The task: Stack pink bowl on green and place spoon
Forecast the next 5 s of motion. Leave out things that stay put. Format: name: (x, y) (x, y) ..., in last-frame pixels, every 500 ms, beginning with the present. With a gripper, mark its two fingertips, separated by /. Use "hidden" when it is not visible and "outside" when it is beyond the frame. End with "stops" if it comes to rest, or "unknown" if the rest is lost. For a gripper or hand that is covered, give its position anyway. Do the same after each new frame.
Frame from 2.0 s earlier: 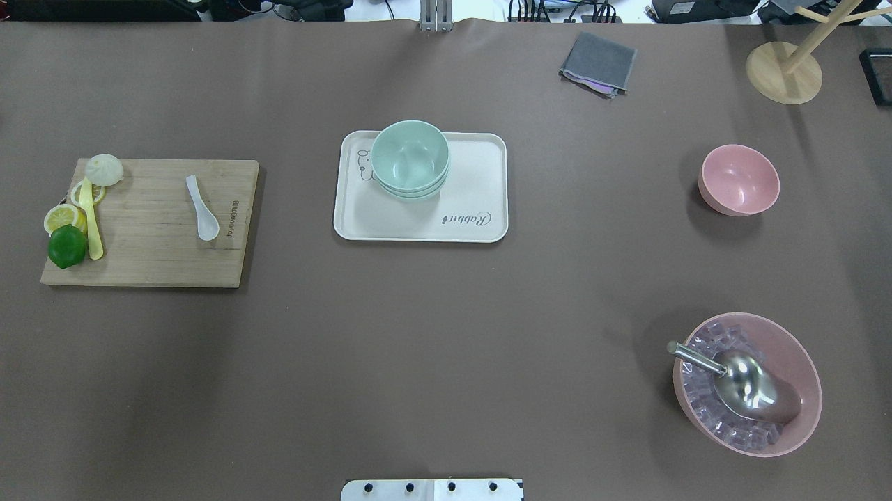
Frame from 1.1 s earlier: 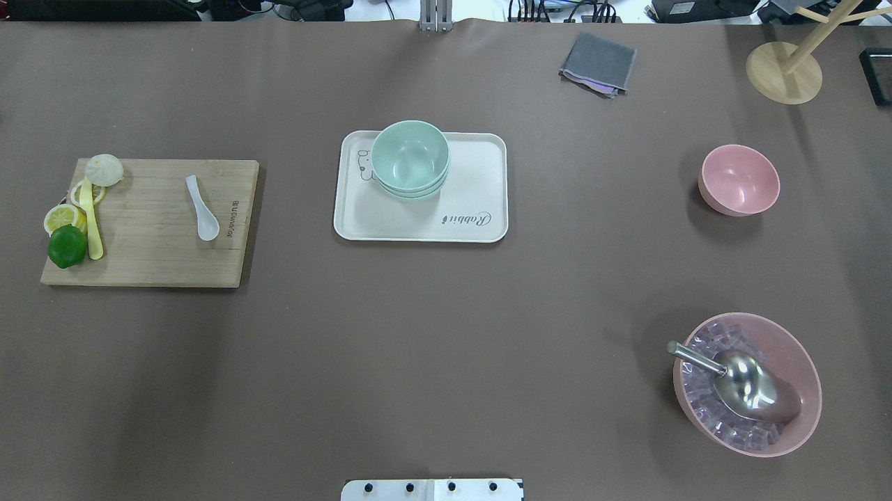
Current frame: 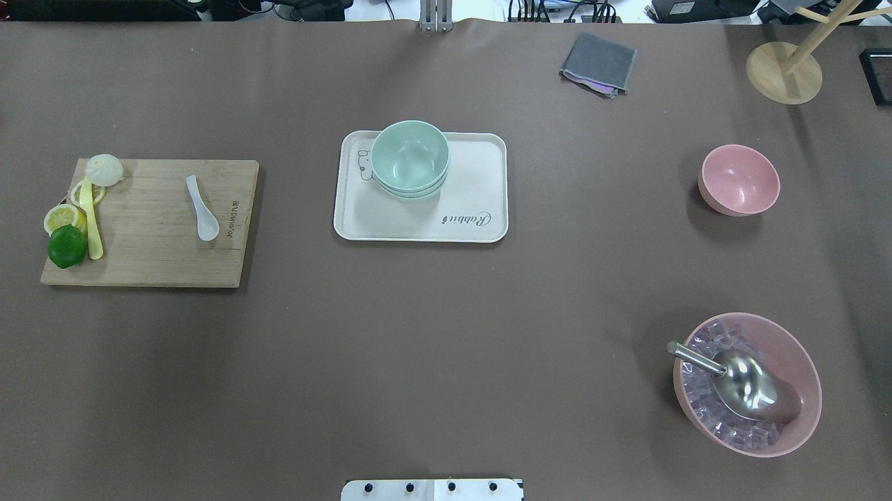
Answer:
small pink bowl: (739, 180) (739, 180) (739, 180) (738, 180) (732, 180) (649, 158) (566, 136) (465, 125) (405, 135) (403, 143) (409, 147)
robot's right gripper: outside (852, 195)/(889, 174) (764, 196)/(803, 189) (745, 201)/(781, 199) (752, 199)/(761, 199) (721, 168)/(723, 167) (603, 145)/(605, 145) (494, 136)/(496, 136) (441, 152)/(443, 153) (442, 158)/(444, 158) (446, 159)/(448, 159)

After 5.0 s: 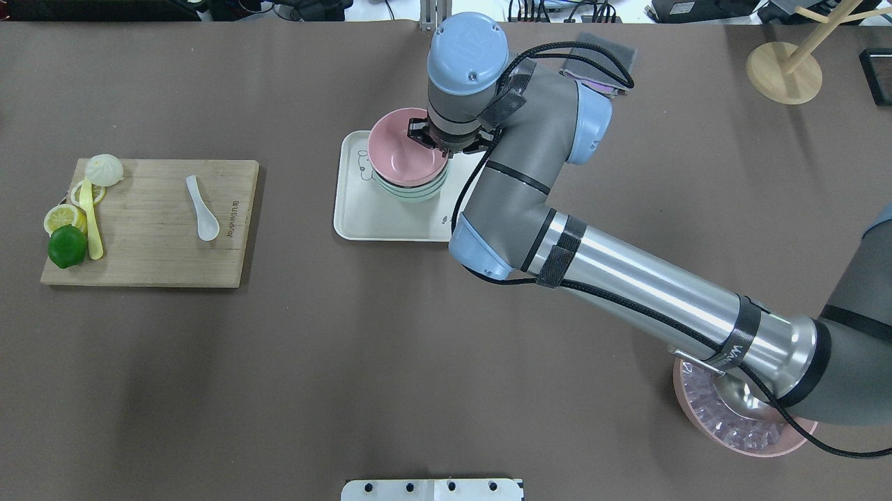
white soup spoon: (203, 212) (203, 212) (203, 212) (203, 212) (203, 212) (203, 212) (203, 212) (203, 212) (203, 212) (196, 219) (221, 204)
robot's left gripper: outside outside outside outside outside outside/(3, 142) (113, 153)/(164, 153) (169, 176)/(213, 172) (189, 190)/(208, 188) (191, 193)/(203, 191) (213, 180)/(216, 179)
robot's right gripper: (445, 159)/(448, 159) (448, 161)/(450, 161) (445, 163)/(454, 164) (428, 156)/(469, 161) (457, 135)/(509, 141) (569, 137)/(619, 133) (690, 147)/(739, 134) (823, 159)/(875, 149) (874, 165)/outside (876, 164)/outside (879, 170)/outside

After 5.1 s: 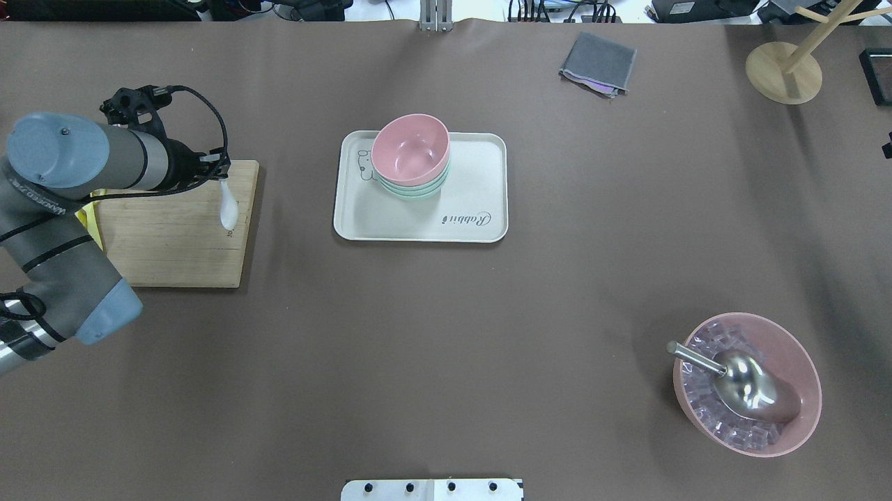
white soup spoon: (227, 200) (285, 184) (342, 168) (400, 152) stops
robot's left gripper: (225, 172)/(228, 171) (316, 107)/(319, 104) (386, 120)/(388, 117) (384, 136)/(394, 123) (339, 167)/(379, 133) (231, 185)/(291, 180) (41, 137)/(103, 161) outside outside outside outside
robot's right gripper: (880, 173)/outside (888, 186)/outside (889, 190)/outside (890, 191)/outside (891, 193)/outside outside outside outside outside outside outside

